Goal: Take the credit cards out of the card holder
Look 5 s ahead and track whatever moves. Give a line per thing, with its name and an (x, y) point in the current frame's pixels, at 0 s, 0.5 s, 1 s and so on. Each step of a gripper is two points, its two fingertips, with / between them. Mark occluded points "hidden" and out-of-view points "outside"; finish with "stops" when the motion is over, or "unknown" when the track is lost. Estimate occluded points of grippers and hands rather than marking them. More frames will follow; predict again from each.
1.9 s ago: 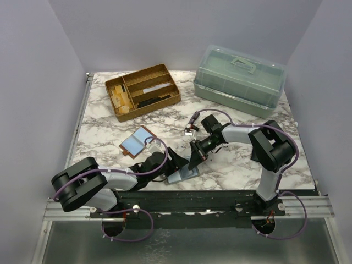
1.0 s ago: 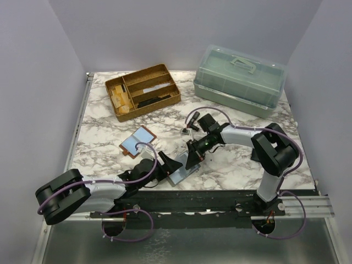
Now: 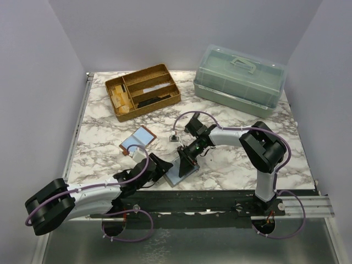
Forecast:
robot's left gripper: (167, 169)/(172, 165) (164, 171)/(167, 168) (161, 164)/(167, 161) (173, 163)/(175, 161) (174, 167)/(177, 165) (175, 167)/(177, 165) (175, 167)/(177, 165) (174, 168)/(177, 165) (176, 166)/(180, 162) stops
robot's right gripper: (179, 177)/(179, 175) (179, 175)/(180, 174) (182, 170)/(183, 169) (182, 169)/(182, 169) (185, 160)/(186, 159) (186, 161)/(188, 159) (185, 163)/(186, 161) (185, 166)/(185, 166) (185, 162)/(185, 162) (187, 161)/(187, 161) (184, 166)/(184, 165)

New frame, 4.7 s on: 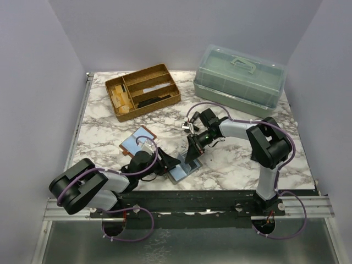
grey card holder with blue sleeves: (184, 167) (184, 168) (184, 169) (184, 169) (184, 169) (187, 165) (188, 165) (188, 164) (187, 164) (179, 164) (177, 163)
black credit card: (189, 163) (189, 164) (189, 166) (188, 166) (189, 166) (193, 163) (194, 162) (195, 161) (195, 160) (193, 155) (185, 123)
robot's left gripper: (176, 165)/(180, 161) (174, 168)/(179, 162) (175, 168)/(179, 163) (176, 166)/(179, 161) (177, 167)/(177, 167) (183, 162)/(183, 162) (183, 161)/(183, 161) (185, 158)/(185, 158) (180, 160)/(180, 160) (177, 161)/(177, 161) (177, 164)/(177, 164)
robot's right gripper: (185, 163)/(185, 162) (183, 168)/(183, 168) (182, 170)/(183, 170) (182, 172)/(182, 172) (182, 170)/(182, 169) (187, 158)/(187, 157) (188, 159)/(187, 157) (188, 158)/(188, 158) (188, 158)/(188, 158) (195, 151)/(195, 151) (197, 141)/(197, 140)

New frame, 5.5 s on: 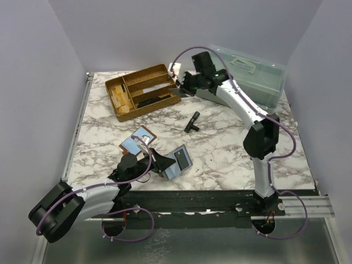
grey card holder with blue sleeves: (176, 162) (174, 161) (173, 160) (173, 160) (173, 161) (174, 161) (180, 160) (186, 159) (188, 161) (187, 162) (186, 164)
black credit card: (178, 92) (167, 95) (161, 97) stops
black credit card: (181, 159) (180, 158) (179, 156) (178, 156) (178, 157) (179, 158) (185, 158) (191, 157) (193, 158) (192, 159) (191, 160)
robot's left gripper: (175, 160)/(175, 160) (172, 159)/(172, 159) (172, 158)/(172, 158) (171, 158)/(171, 158) (171, 158)/(171, 158) (172, 161)/(172, 161) (178, 160)/(178, 160) (188, 155)/(188, 155) (186, 160)/(186, 160) (179, 160)/(180, 160) (169, 156)/(173, 155)
robot's right gripper: (179, 92)/(179, 92) (165, 85)/(165, 85) (164, 91)/(164, 91) (162, 95)/(163, 90) (157, 99)/(158, 94) (192, 126)/(192, 120) (208, 140)/(208, 133) (206, 143)/(206, 138) (206, 145)/(206, 140) (198, 150)/(200, 148) (193, 153)/(196, 151)

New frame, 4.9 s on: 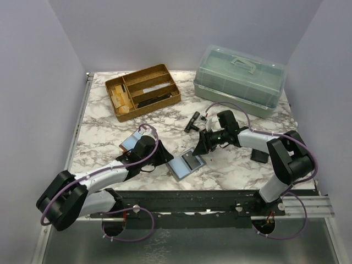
robot's left gripper: (169, 158)/(173, 157) (180, 155)/(184, 154) (183, 161)/(186, 159) (183, 162)/(185, 160) (183, 161)/(185, 160) (183, 161)/(185, 160) (184, 161)/(185, 160) (184, 161)/(186, 160) (184, 161)/(186, 160) (182, 161)/(185, 159) (186, 157)/(188, 155)

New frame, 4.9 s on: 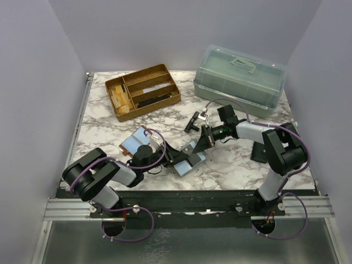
grey card holder with blue sleeves: (188, 158) (188, 158) (189, 157) (186, 156) (183, 155) (185, 155) (186, 154) (187, 152) (188, 150) (189, 151) (189, 153)
black credit card: (191, 156) (191, 155) (191, 155) (189, 154) (186, 152) (188, 154) (187, 154) (183, 154) (178, 152) (172, 139) (158, 103)
robot's left gripper: (186, 157)/(188, 155) (187, 155)/(188, 154) (187, 154)/(187, 154) (185, 153)/(185, 153) (180, 154)/(180, 154) (184, 154)/(184, 154) (181, 154)/(181, 154) (179, 155)/(179, 155) (174, 156)/(174, 156) (168, 141)/(168, 141) (155, 99)/(155, 99)
robot's right gripper: (193, 152)/(193, 152) (194, 150)/(194, 150) (193, 151)/(193, 151) (191, 153)/(192, 151) (198, 147)/(198, 144) (196, 151)/(195, 150) (196, 150)/(196, 150) (198, 148)/(198, 147) (200, 146)/(200, 146) (200, 149)/(200, 149) (200, 150)/(200, 150)

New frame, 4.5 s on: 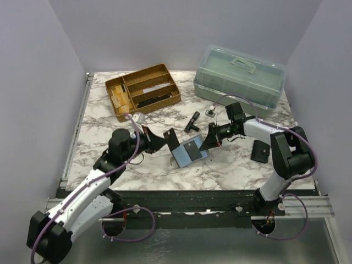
black credit card: (172, 139) (158, 103) (149, 92) (149, 94) (152, 98) stops
robot's left gripper: (168, 140)/(168, 140) (155, 98)/(155, 98) (147, 89)/(147, 89) (147, 95)/(147, 95) (153, 96)/(153, 96) (153, 95)/(156, 100) (147, 79)/(157, 83) (159, 131)/(169, 126) (182, 156)/(191, 152) (187, 151)/(196, 146) (187, 150)/(194, 145)

